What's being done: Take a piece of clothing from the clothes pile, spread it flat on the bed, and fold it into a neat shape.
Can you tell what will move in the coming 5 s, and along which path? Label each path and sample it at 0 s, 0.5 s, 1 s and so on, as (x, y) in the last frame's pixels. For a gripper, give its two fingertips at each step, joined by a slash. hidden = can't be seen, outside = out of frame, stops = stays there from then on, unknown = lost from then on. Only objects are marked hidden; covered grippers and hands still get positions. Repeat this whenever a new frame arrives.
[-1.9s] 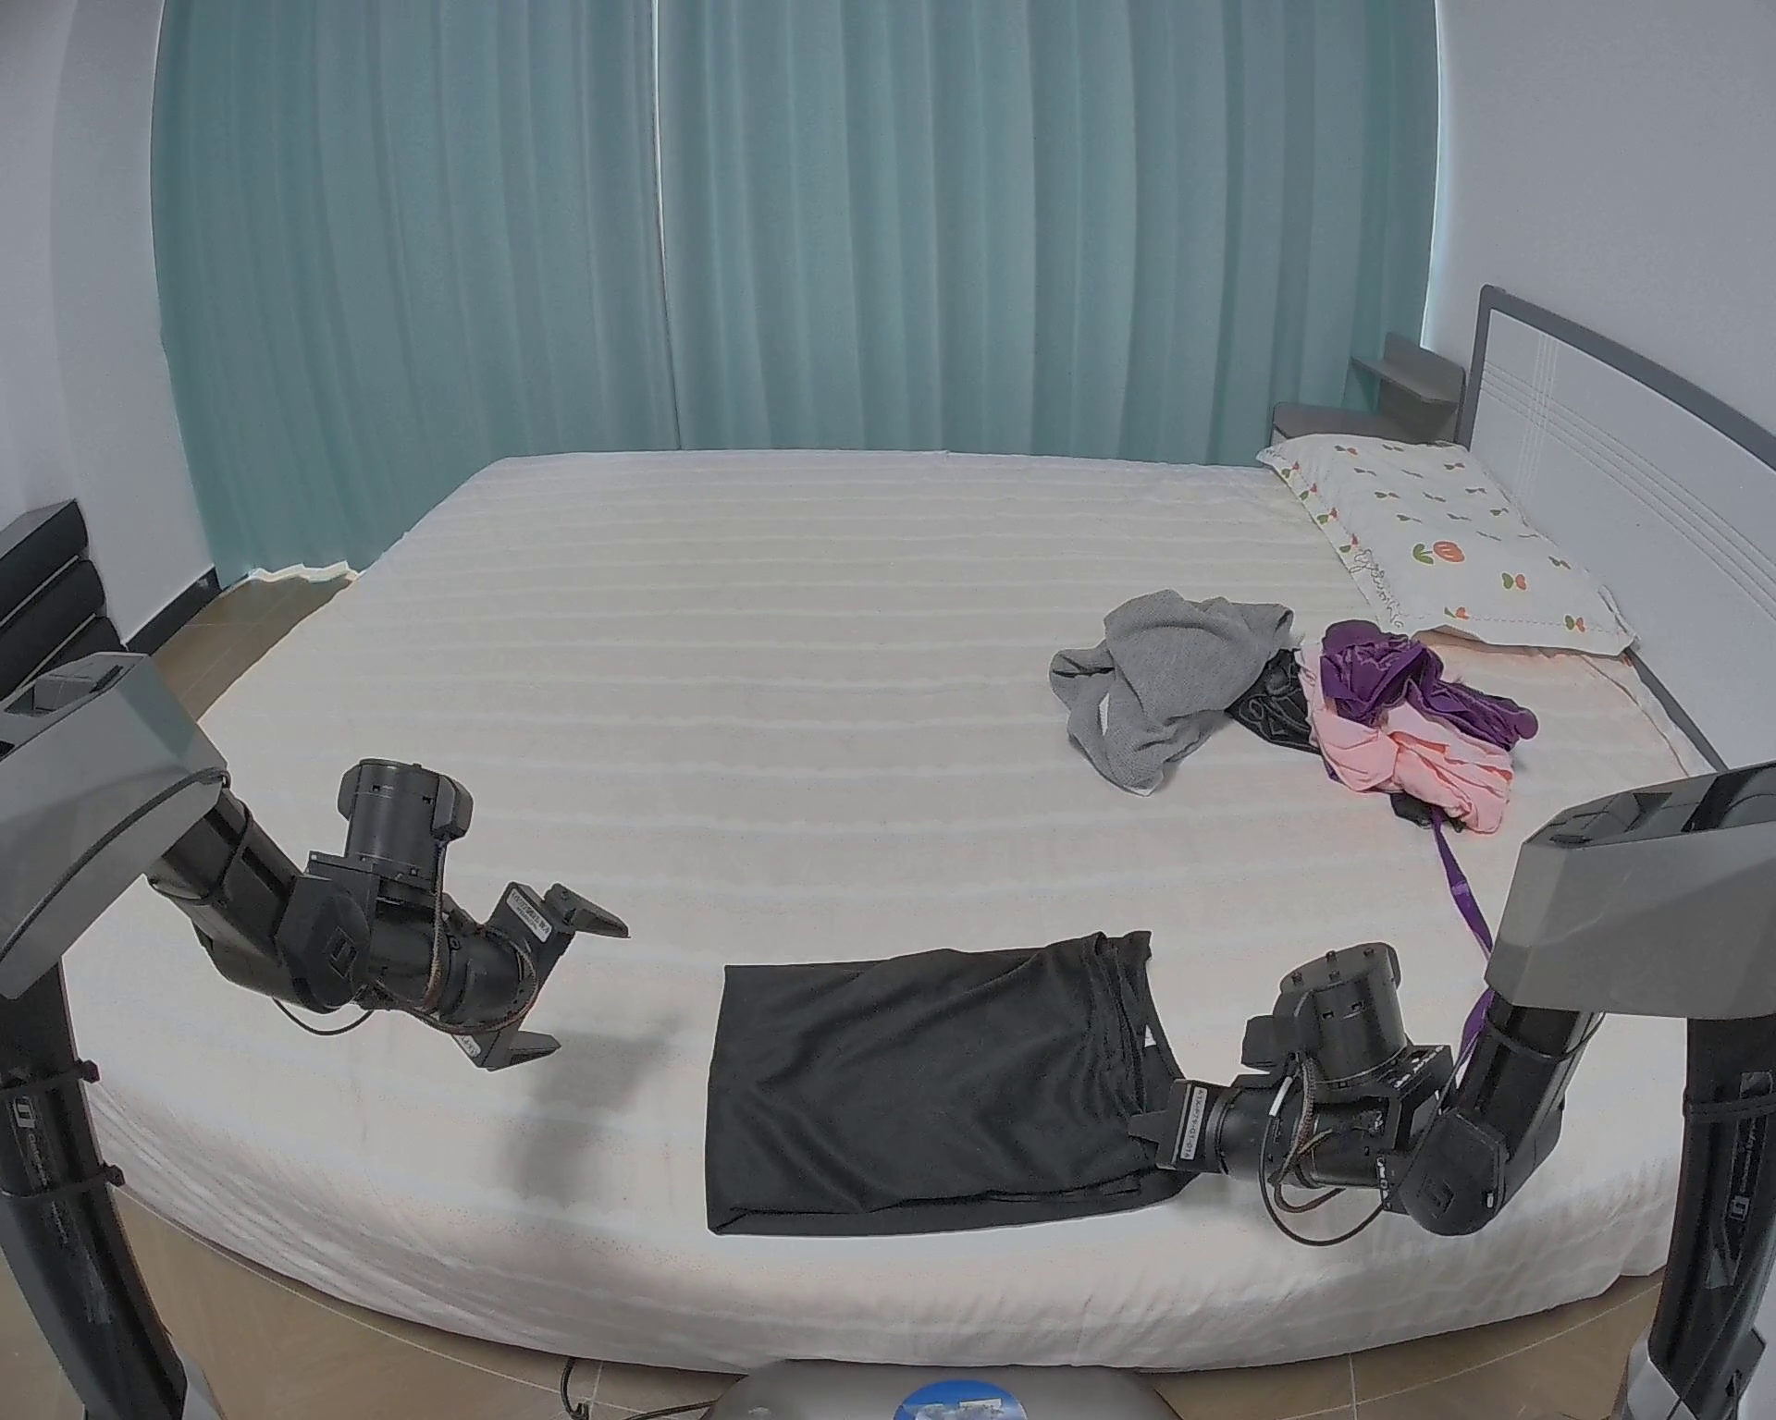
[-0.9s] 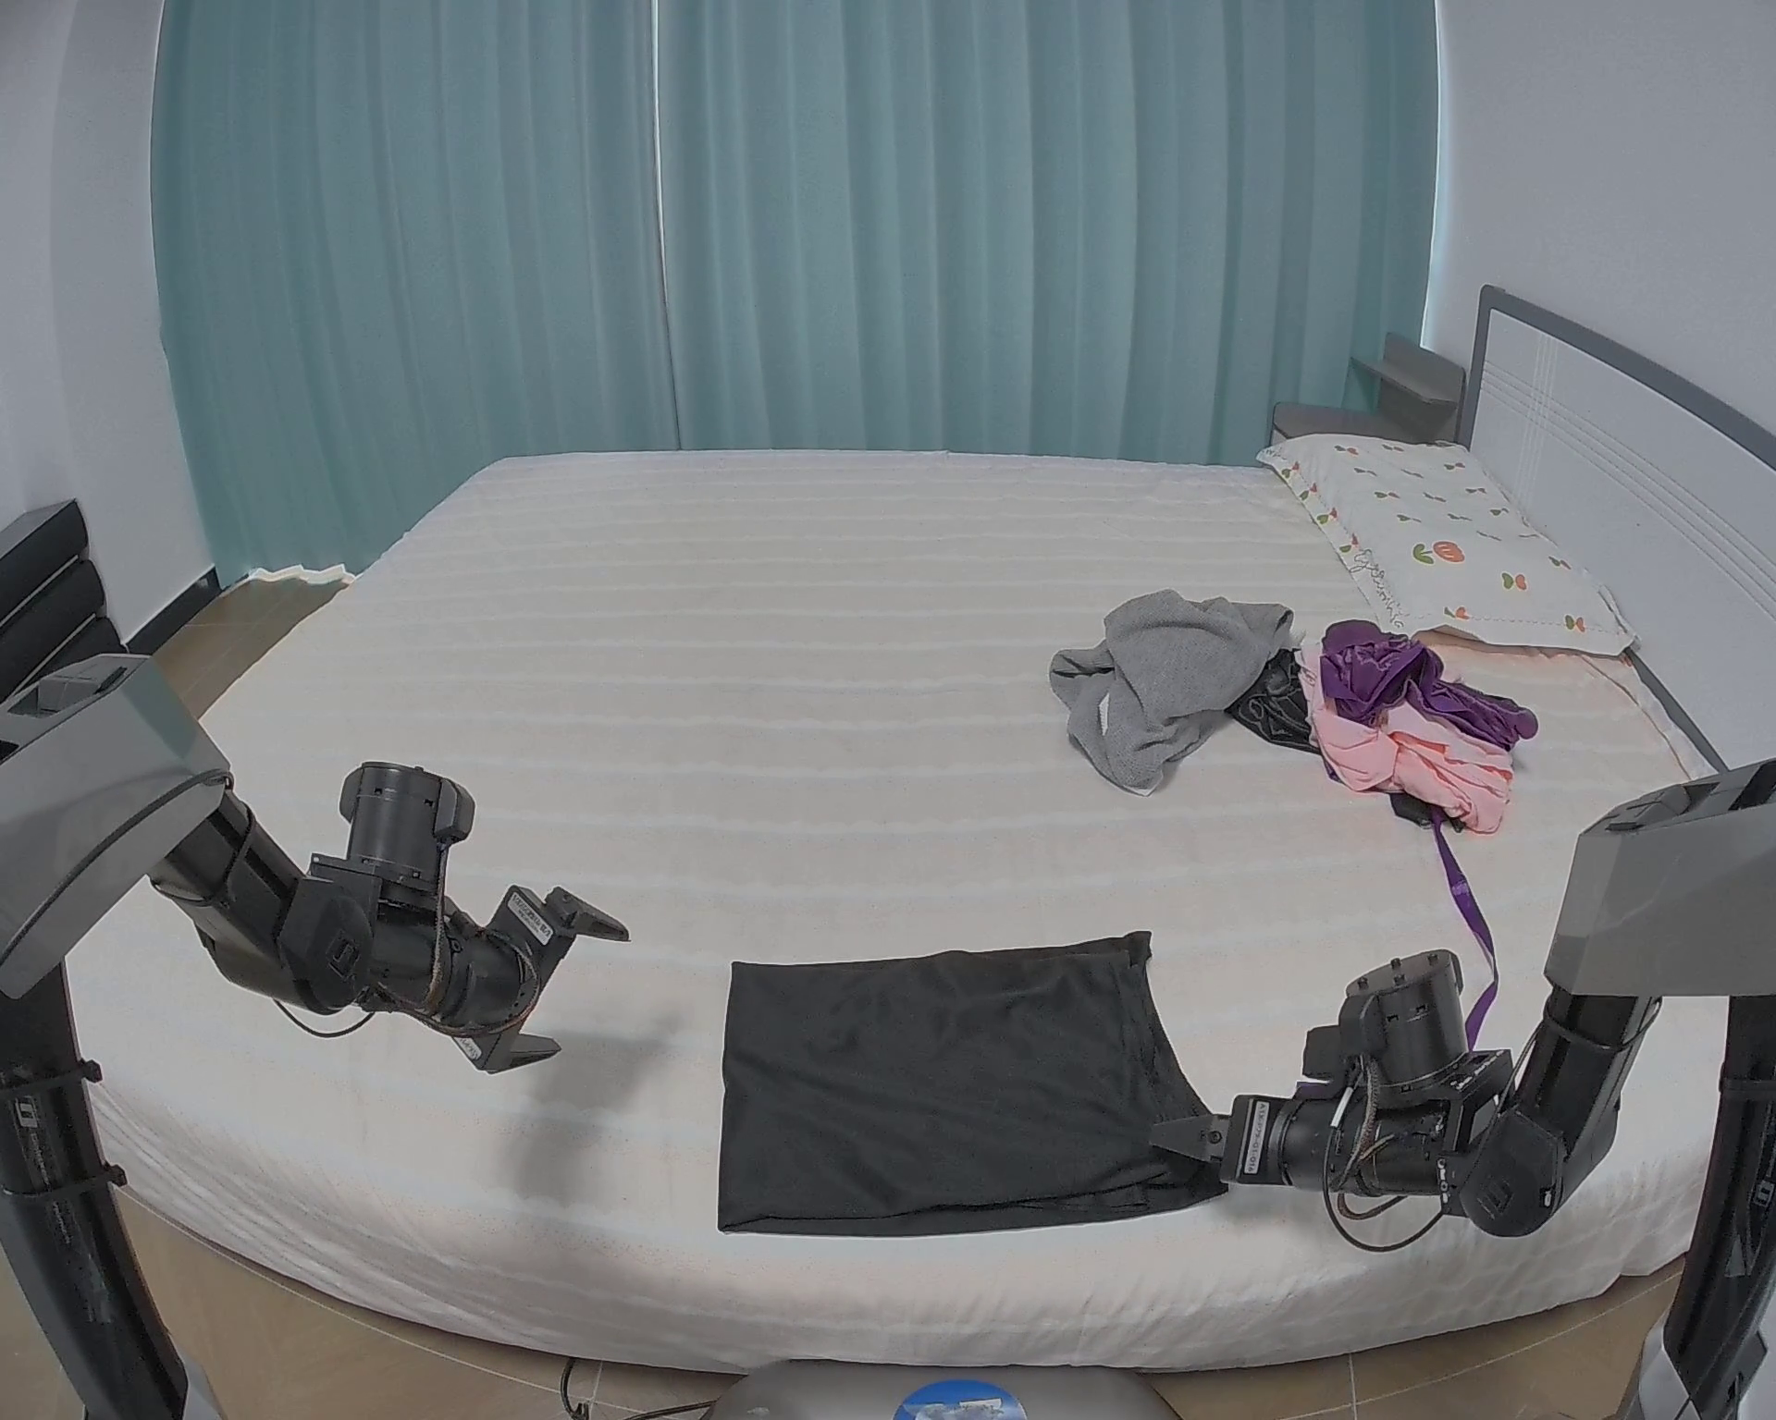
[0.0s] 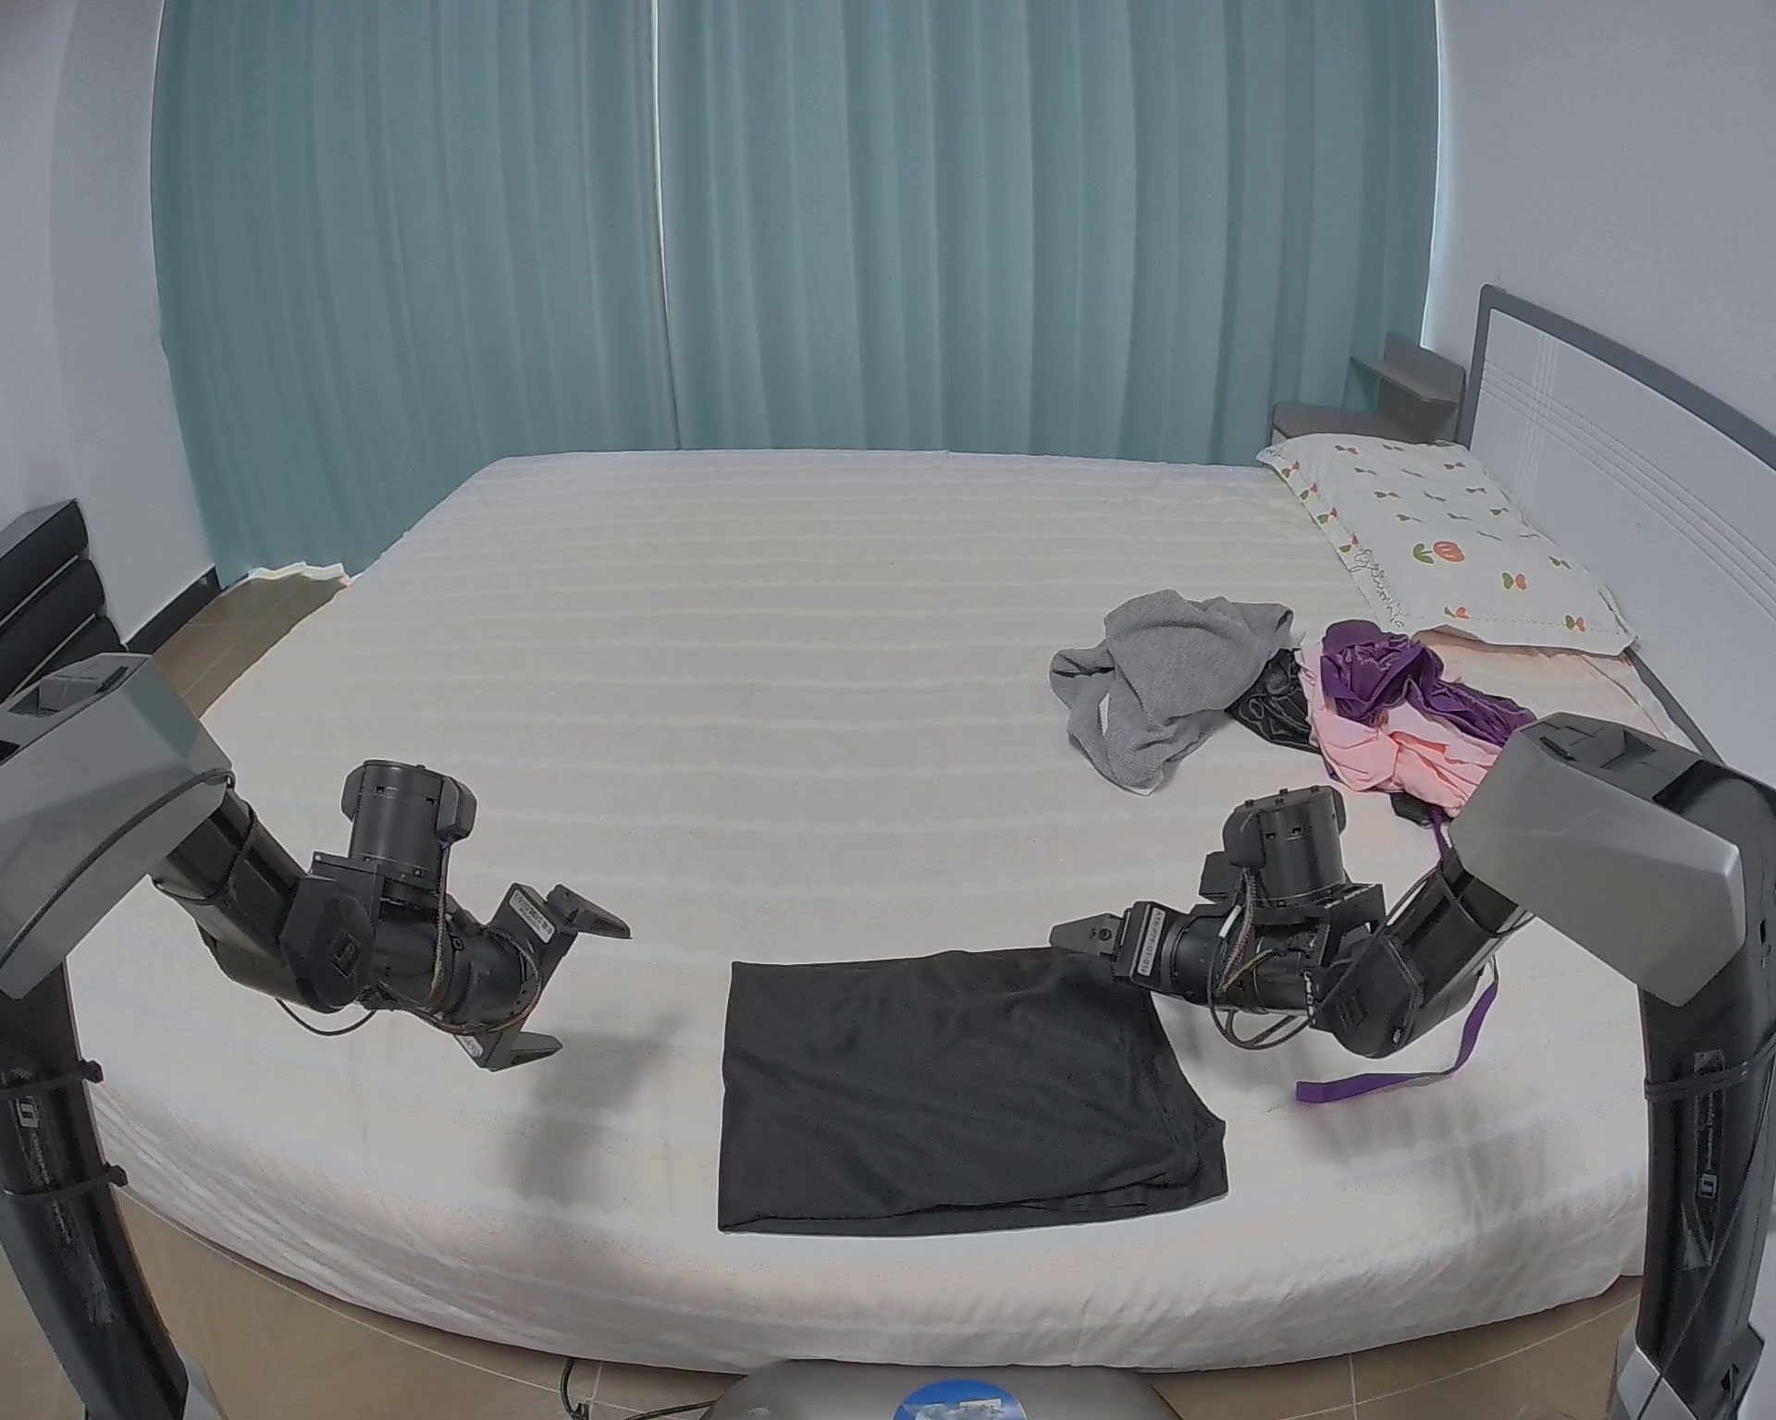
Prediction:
robot's right gripper: (1058, 937)/(1152, 970) (1087, 959)/(1108, 966) (1147, 931)/(1152, 933) (1117, 932)/(1188, 962) (1143, 1073)/(1235, 1103) (1116, 1124)/(1205, 1140) (1110, 1131)/(1200, 1146) (1148, 1152)/(1171, 1156) (1203, 1151)/(1208, 1152) (1227, 1173)/(1233, 1173) (1192, 1153)/(1282, 1153)

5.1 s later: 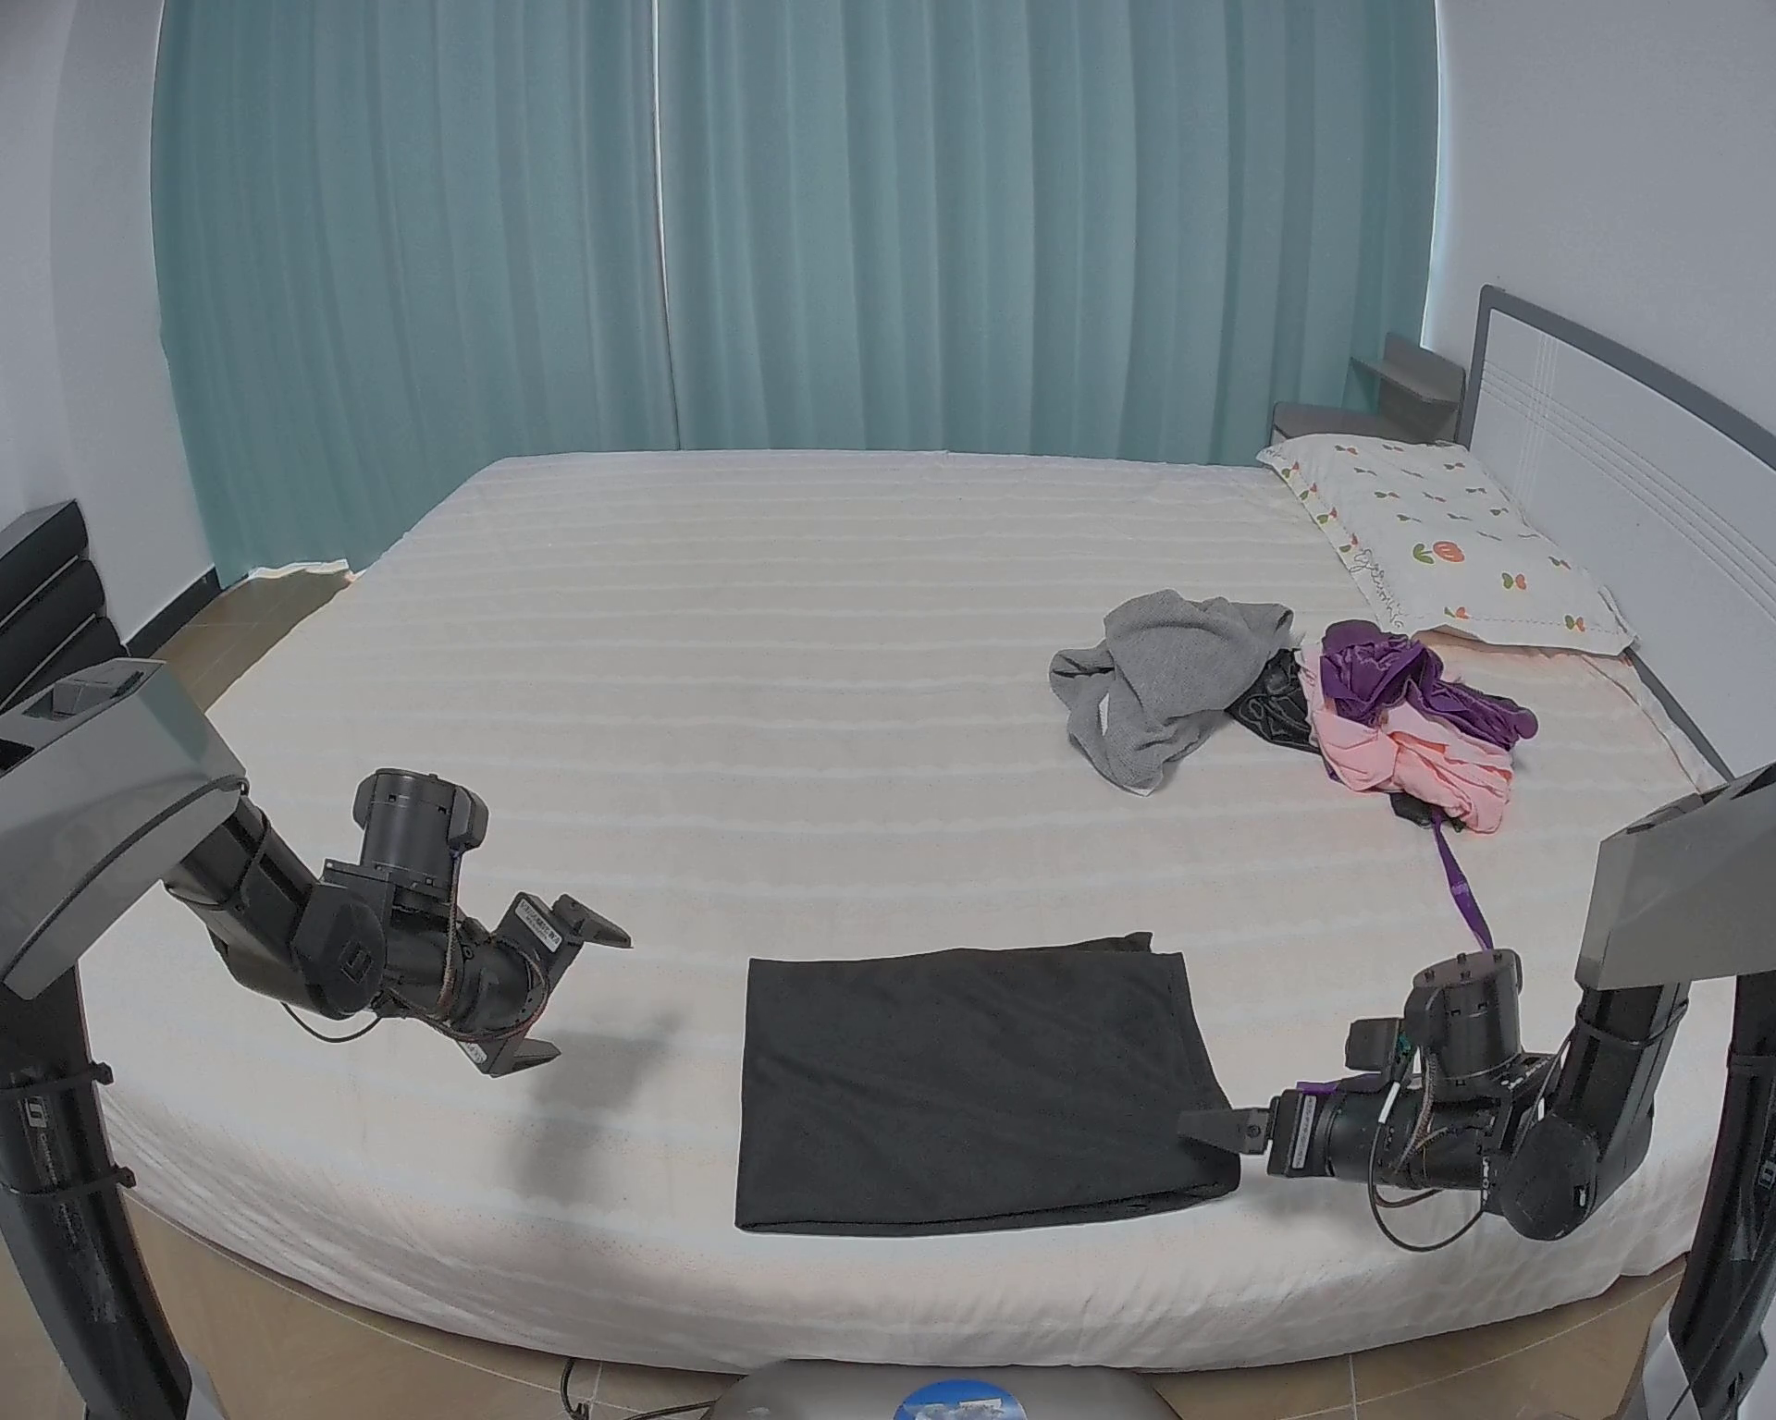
robot's left gripper: (558, 1050)/(626, 945) (558, 1050)/(626, 945) (559, 1053)/(628, 949) (558, 1053)/(628, 950) (636, 1026)/(720, 934) (720, 1001)/(817, 928) (754, 986)/(803, 949) (765, 962)/(770, 957) (742, 987)/(791, 947) (720, 1005)/(802, 917) (673, 1014)/(748, 915)
robot's right gripper: (1186, 1123)/(1278, 1128) (1133, 969)/(1223, 1001) (1111, 936)/(1195, 972) (1175, 933)/(1179, 936) (1181, 930)/(1186, 933) (1179, 934)/(1183, 936) (1176, 929)/(1181, 932) (1176, 925)/(1181, 927) (1143, 923)/(1205, 953) (1161, 1004)/(1248, 1043) (1164, 1081)/(1248, 1111)

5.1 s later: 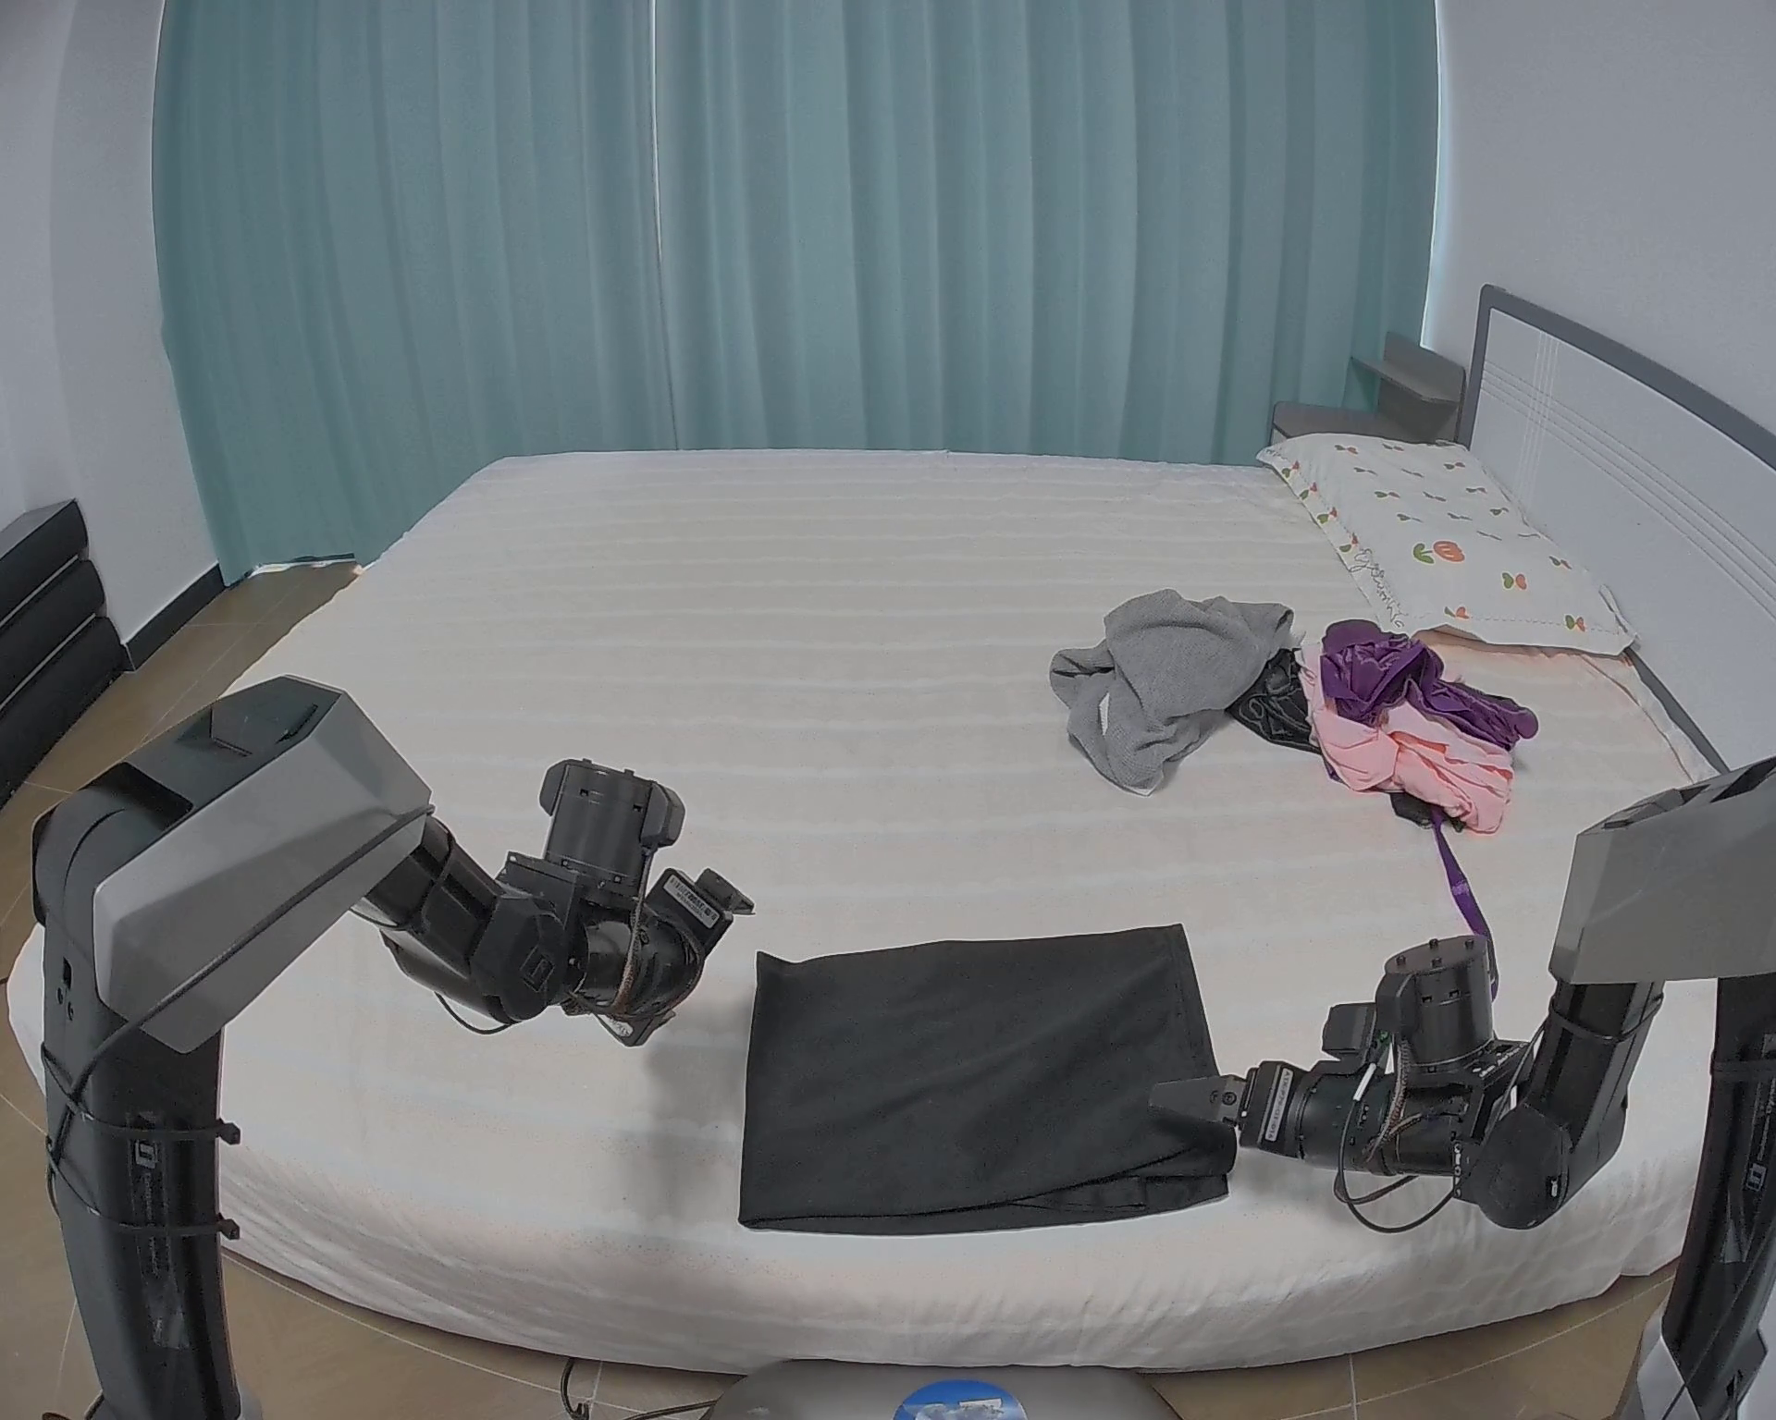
robot's left gripper: (670, 1011)/(744, 912) (667, 1008)/(741, 908) (672, 1013)/(747, 913) (691, 1026)/(770, 929) (708, 1054)/(814, 999) (732, 1080)/(843, 1047) (783, 1068)/(793, 1065) (783, 1070)/(790, 1068) stops
robot's right gripper: (1160, 1093)/(1245, 1121) (1209, 1144)/(1213, 1145) (1227, 1150)/(1232, 1151) (1200, 1146)/(1262, 1157) (1189, 1131)/(1276, 1149) (1186, 1128)/(1273, 1147) (1190, 1123)/(1276, 1143) (1197, 1117)/(1282, 1138) stops

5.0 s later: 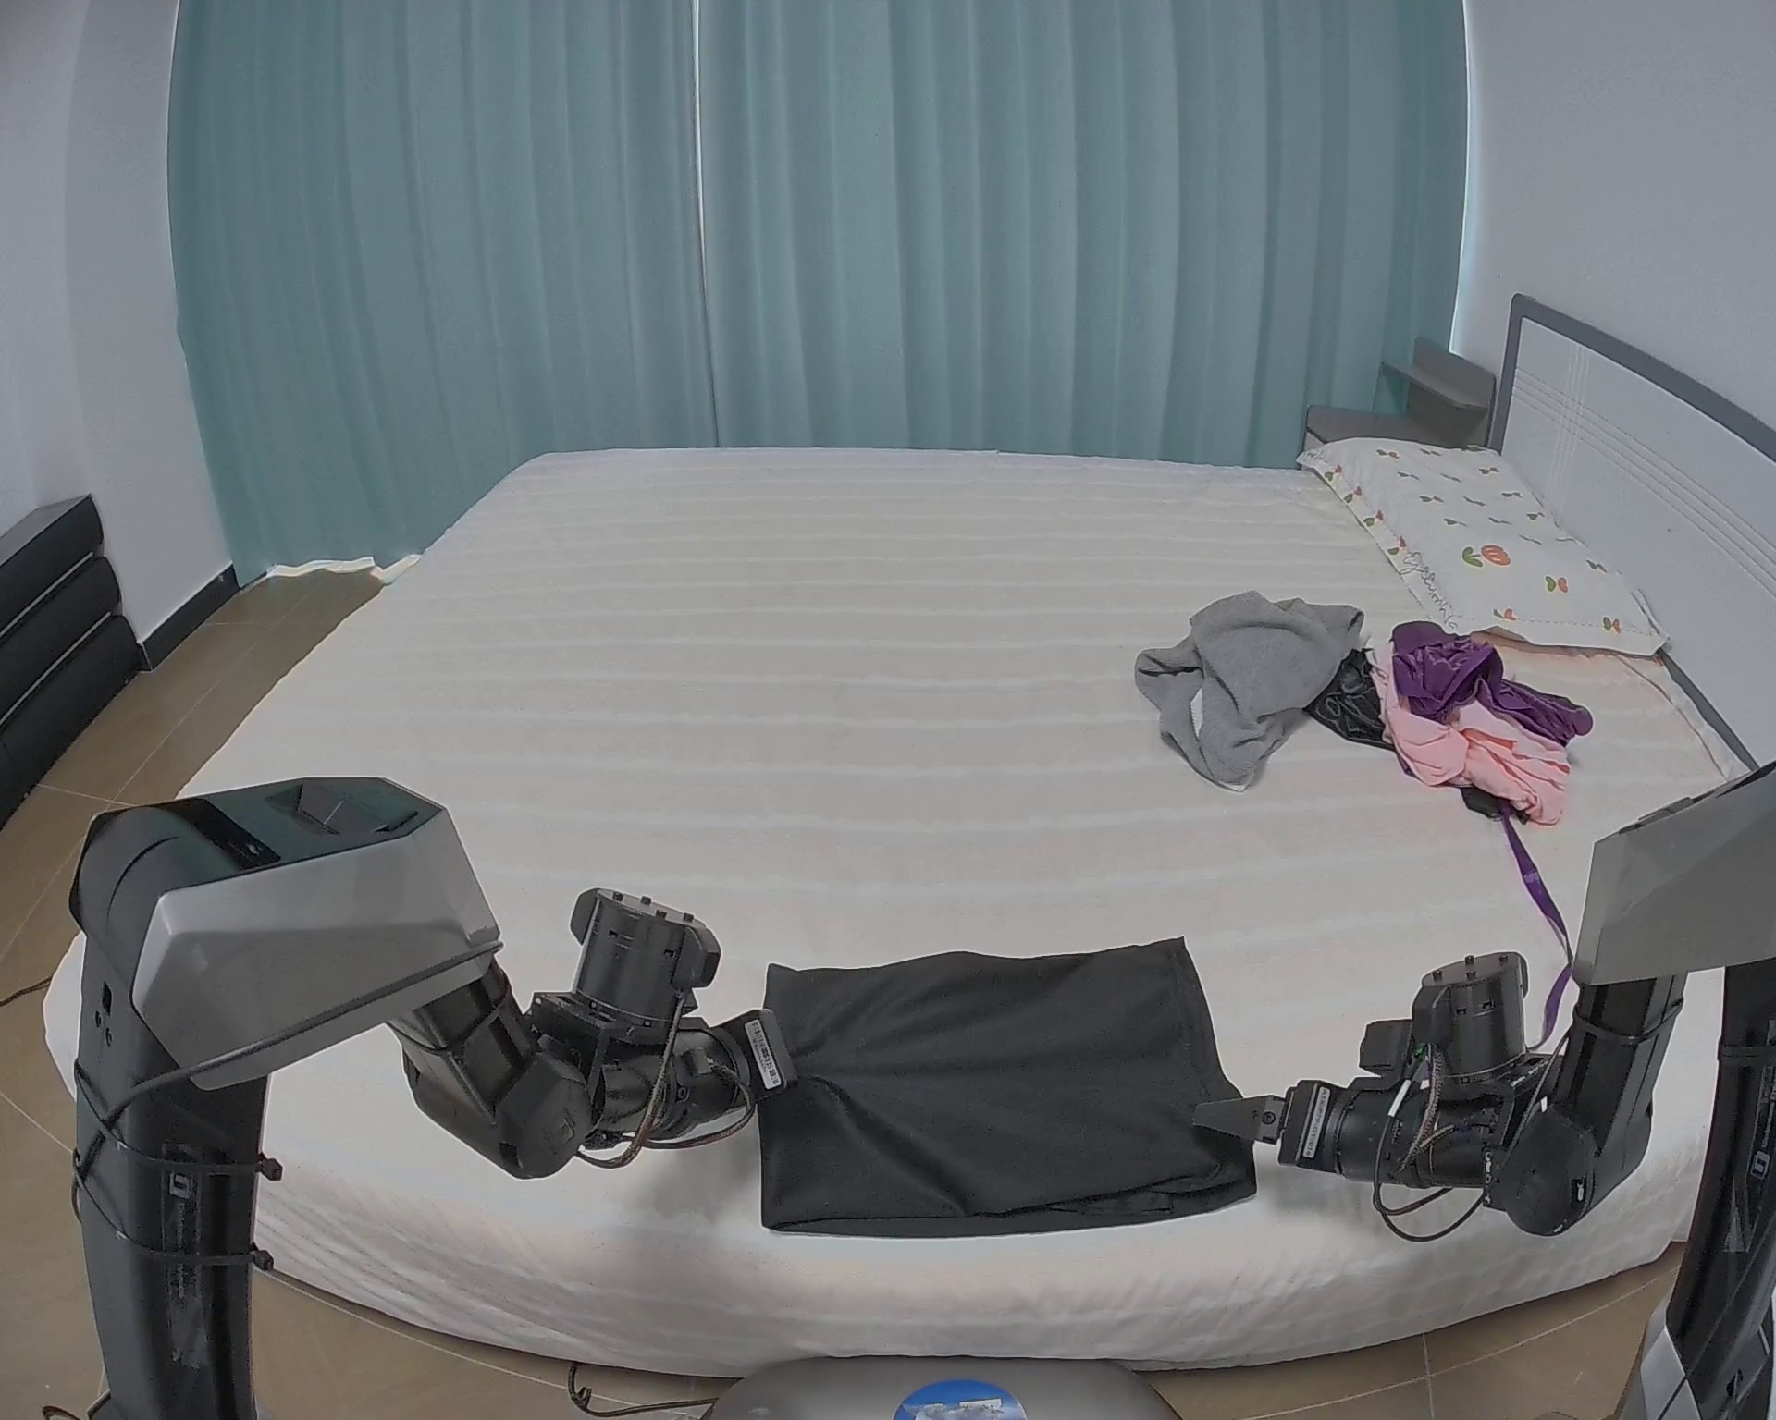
robot's left gripper: (771, 1067)/(777, 1064) (759, 1070)/(765, 1067) (744, 1071)/(750, 1068) (747, 1083)/(754, 1080) (718, 1112)/(814, 1066) (714, 1102)/(819, 1041) (634, 1029)/(738, 958) (461, 890)/(574, 803) (207, 839)/(326, 760) outside/(55, 919) outside
robot's right gripper: (1201, 1114)/(1286, 1136) (1201, 1111)/(1286, 1133) (1202, 1113)/(1287, 1135) (1203, 1114)/(1288, 1135) (1202, 1114)/(1288, 1136) (1199, 1117)/(1284, 1138) (1198, 1079)/(1287, 1099) (1331, 935)/(1419, 953) (1551, 956)/(1629, 943) (1632, 1176)/(1716, 1114) (1711, 1193)/outside

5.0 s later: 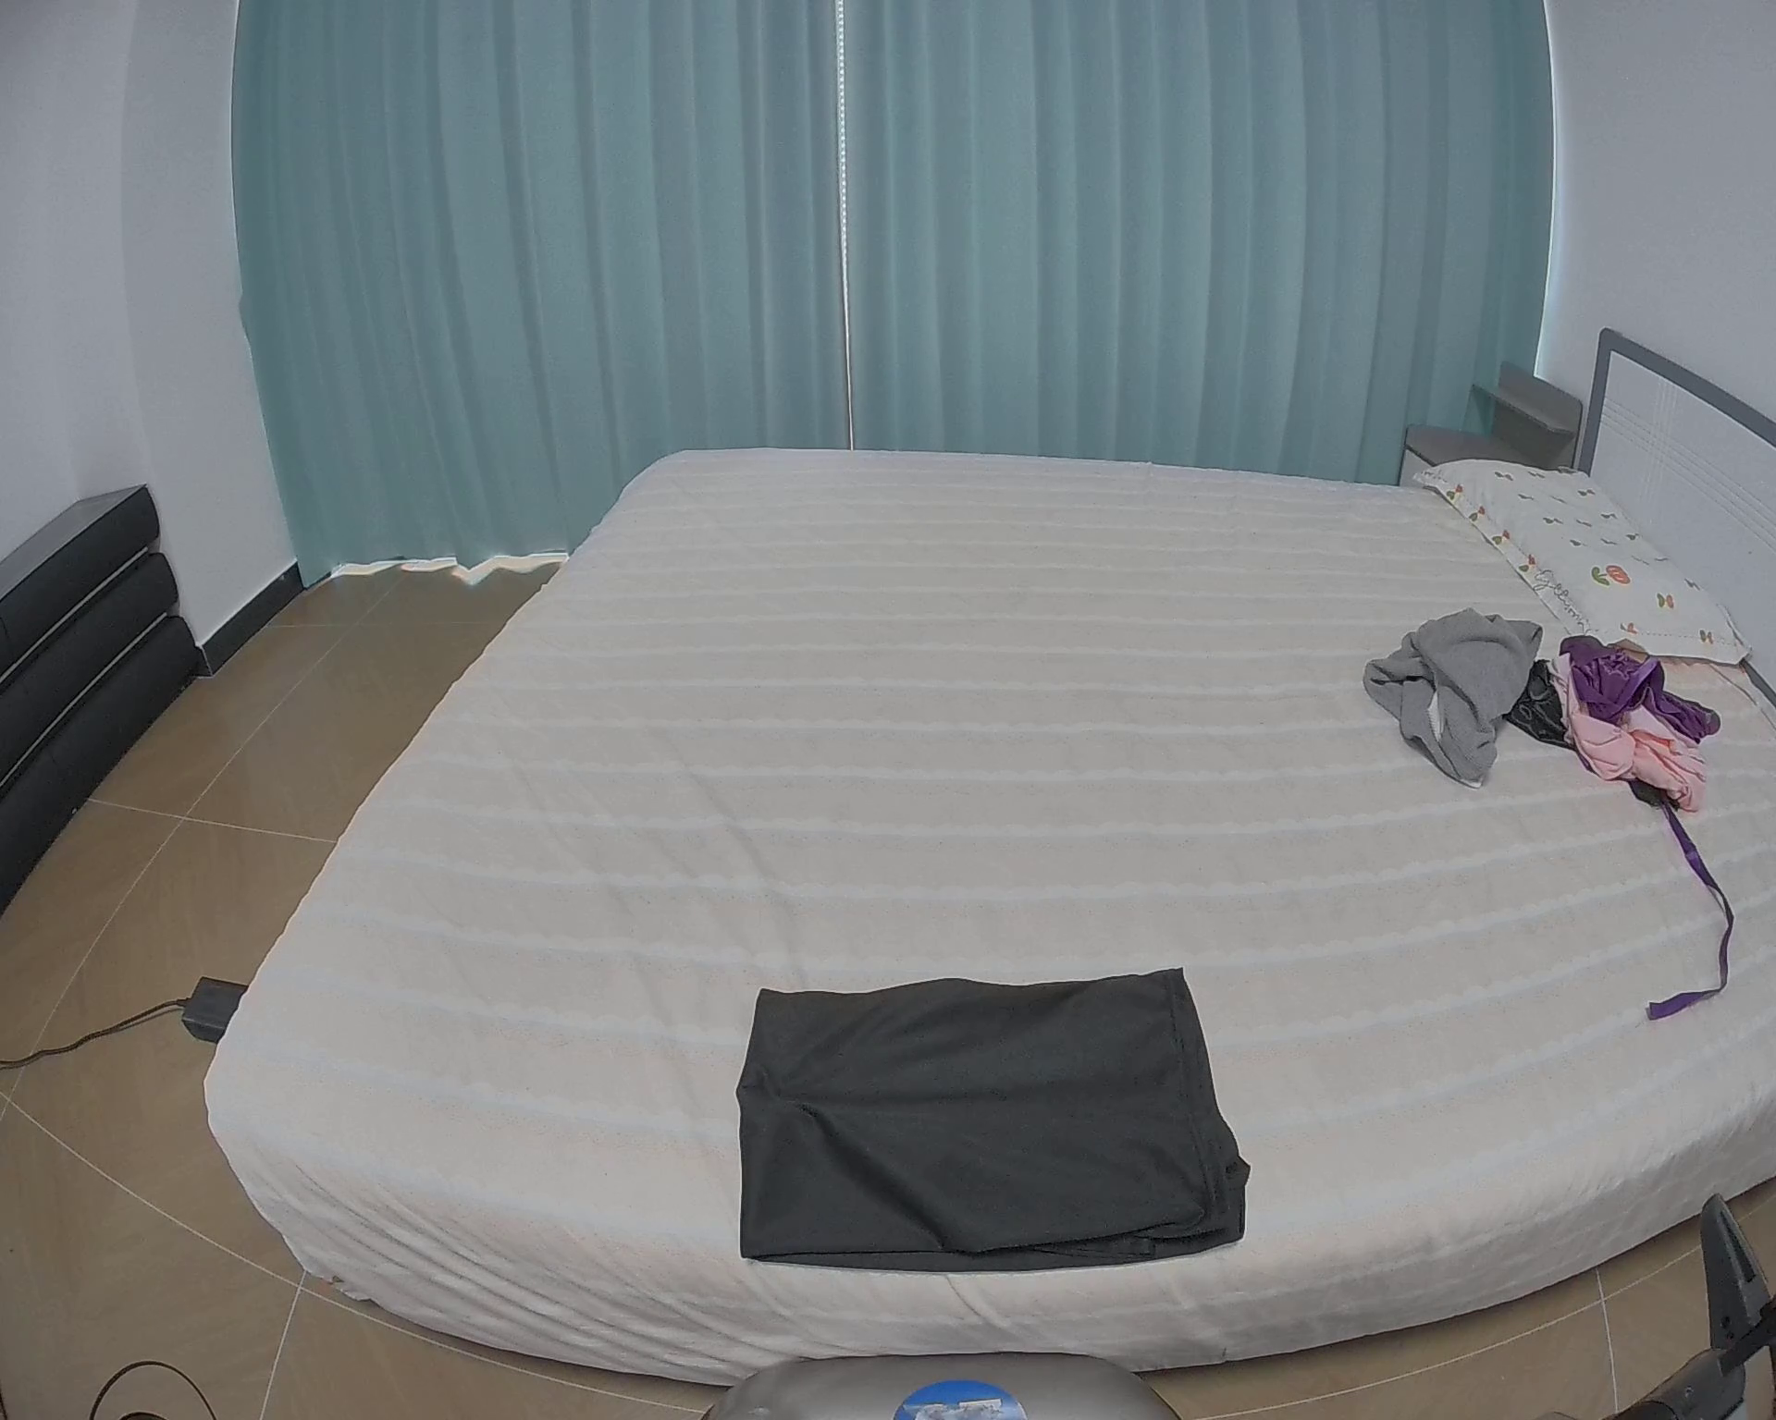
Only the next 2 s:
robot's left gripper: outside outside (17, 1144)/(120, 1176) (86, 1181)/(209, 1250) (80, 1181)/(203, 1244)
robot's right gripper: (1711, 1193)/outside (1719, 1148)/outside (1667, 1195)/(1763, 1125) stops

